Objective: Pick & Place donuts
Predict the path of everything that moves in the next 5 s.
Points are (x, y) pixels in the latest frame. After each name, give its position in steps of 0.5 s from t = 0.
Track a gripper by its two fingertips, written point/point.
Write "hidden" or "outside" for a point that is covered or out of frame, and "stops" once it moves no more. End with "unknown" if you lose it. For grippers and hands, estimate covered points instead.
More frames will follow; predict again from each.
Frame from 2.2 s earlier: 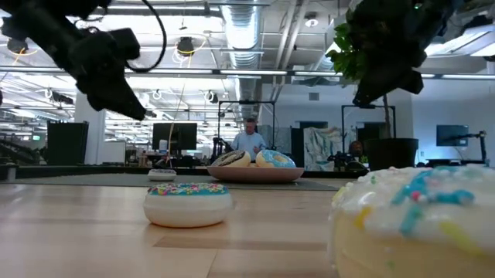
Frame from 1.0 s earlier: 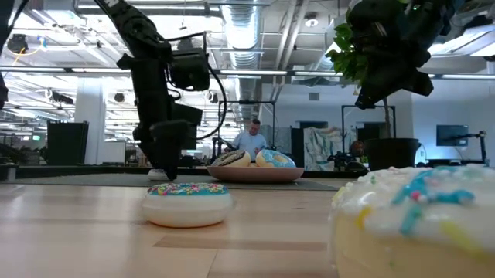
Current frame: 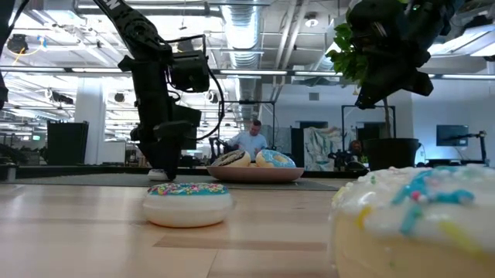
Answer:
small white donut with dark topping: (162, 175) (161, 175) (162, 161) (233, 76) (366, 49) hidden hidden hidden hidden hidden hidden
robot's left gripper: (162, 176)/(172, 179) (163, 176)/(171, 178) (163, 165)/(173, 165) (218, 92)/(232, 73) (347, 45)/(377, 23) (473, 117)/outside (468, 136)/outside (463, 132)/outside (370, 58)/(396, 47) (318, 85)/(318, 85) (217, 67)/(217, 67)
robot's right gripper: (361, 108)/(361, 108) (361, 108)/(361, 108) (361, 109)/(361, 109) (398, 118)/(398, 118) (433, 80)/(433, 80) (441, 87)/(441, 87) (450, 85)/(450, 85) (450, 84)/(450, 84) (449, 83)/(449, 83) (446, 83)/(446, 83) (445, 83)/(445, 83)

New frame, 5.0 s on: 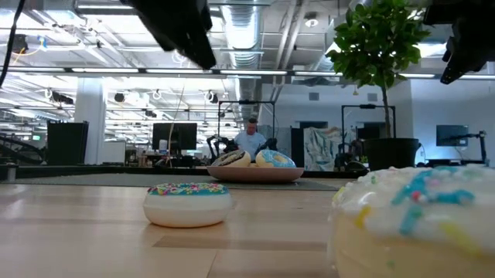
large white-iced sprinkle donut: (429, 229) (429, 229) (429, 229) (429, 229) (429, 229) (430, 229) (431, 229) (433, 229) (434, 229) (371, 166) (265, 60)
robot's left gripper: (217, 67)/(217, 67) (209, 94)/(209, 94) (153, 58)/(153, 58) (118, 75)/(118, 75) (114, 82)/(114, 82) (111, 86)/(111, 86) (109, 86)/(109, 86) (109, 86)/(109, 86) (109, 86)/(109, 86) (109, 86)/(109, 86) (107, 81)/(107, 81)
robot's right gripper: (445, 83)/(445, 83) (397, 66)/(397, 66) (338, 51)/(338, 51) (374, 54)/(374, 57) (450, 81)/(429, 115) outside/(452, 175) outside/(454, 213) outside/(480, 219) outside/(482, 217) outside/(470, 204) (282, 65)/(286, 73)

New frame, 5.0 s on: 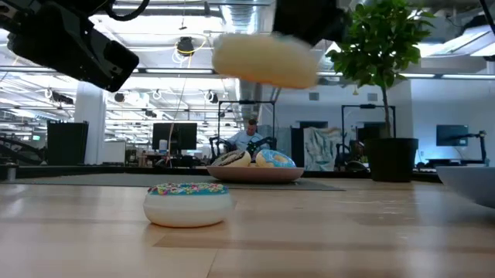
large white-iced sprinkle donut: (265, 60) (248, 114) (253, 145) (254, 148) (254, 148) (254, 149) (258, 155) stops
robot's left gripper: (107, 81)/(107, 81) (126, 69)/(126, 69) (142, 76)/(142, 76) (145, 78)/(145, 78) (142, 76)/(142, 76) (143, 76)/(143, 76) (141, 75)/(141, 75) (141, 75)/(141, 75) (137, 73)/(137, 73) (142, 72)/(142, 72) (144, 71)/(144, 71)
robot's right gripper: (282, 65)/(286, 73) (255, 106)/(260, 106) (258, 138)/(261, 135) (258, 140)/(261, 138) (257, 140)/(260, 138) (259, 142)/(262, 140) (259, 143)/(265, 139) (258, 135)/(268, 127) (266, 111)/(280, 108) (247, 101)/(267, 111) (228, 89)/(249, 106)

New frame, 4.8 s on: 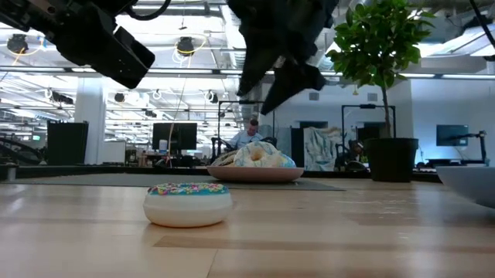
robot's left gripper: (145, 71)/(145, 71) (145, 71)/(145, 71) (150, 71)/(150, 71) (149, 71)/(149, 71) (137, 72)/(137, 72) (145, 55)/(145, 55) (118, 76)/(118, 76) stops
robot's right gripper: (244, 99)/(263, 114) (214, 78)/(235, 99) (209, 73)/(230, 94) (207, 72)/(229, 94) (255, 68)/(269, 91) (302, 117)/(287, 131) (243, 166)/(246, 167) (234, 169)/(238, 168) (242, 172)/(245, 172) (243, 174)/(246, 172) (229, 197)/(235, 184)

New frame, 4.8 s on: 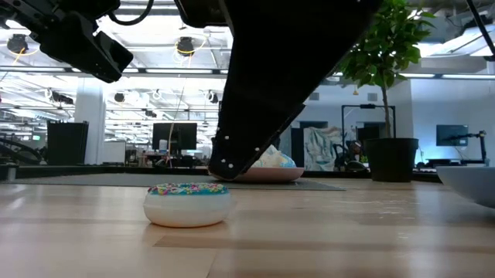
small teal-iced sprinkle donut: (188, 205) (188, 205) (188, 205) (188, 205) (187, 206) (185, 208) (185, 209) (186, 208) (186, 208) (189, 203) (264, 144)
robot's right gripper: (249, 179)/(249, 174) (212, 204)/(218, 187) (201, 223)/(210, 196) (205, 223)/(206, 193) (206, 219)/(206, 196) (191, 238)/(197, 218) (194, 241)/(199, 220) (206, 242)/(208, 221) (212, 243)/(212, 223) (218, 239)/(217, 224) (282, 165)/(279, 163)

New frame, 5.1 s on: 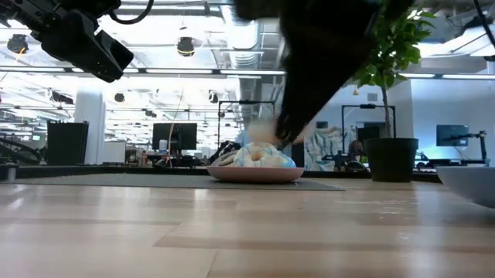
small teal-iced sprinkle donut: (279, 132) (418, 103) hidden hidden hidden hidden hidden hidden hidden hidden hidden
robot's left gripper: (120, 74)/(120, 74) (121, 73)/(121, 73) (123, 72)/(123, 72) (128, 64)/(128, 64) (151, 49)/(151, 49) (159, 76)/(159, 76) (134, 59)/(134, 59) (120, 47)/(120, 47) (124, 59)/(124, 59) (125, 66)/(125, 66) (125, 67)/(125, 67)
robot's right gripper: (293, 144)/(290, 144) outside/(489, 112) outside outside (375, 59)/(375, 72) (348, 111)/(348, 111) (332, 126)/(332, 126) (308, 119)/(308, 119) (308, 118)/(308, 118) (301, 115)/(301, 115) (300, 133)/(300, 133)

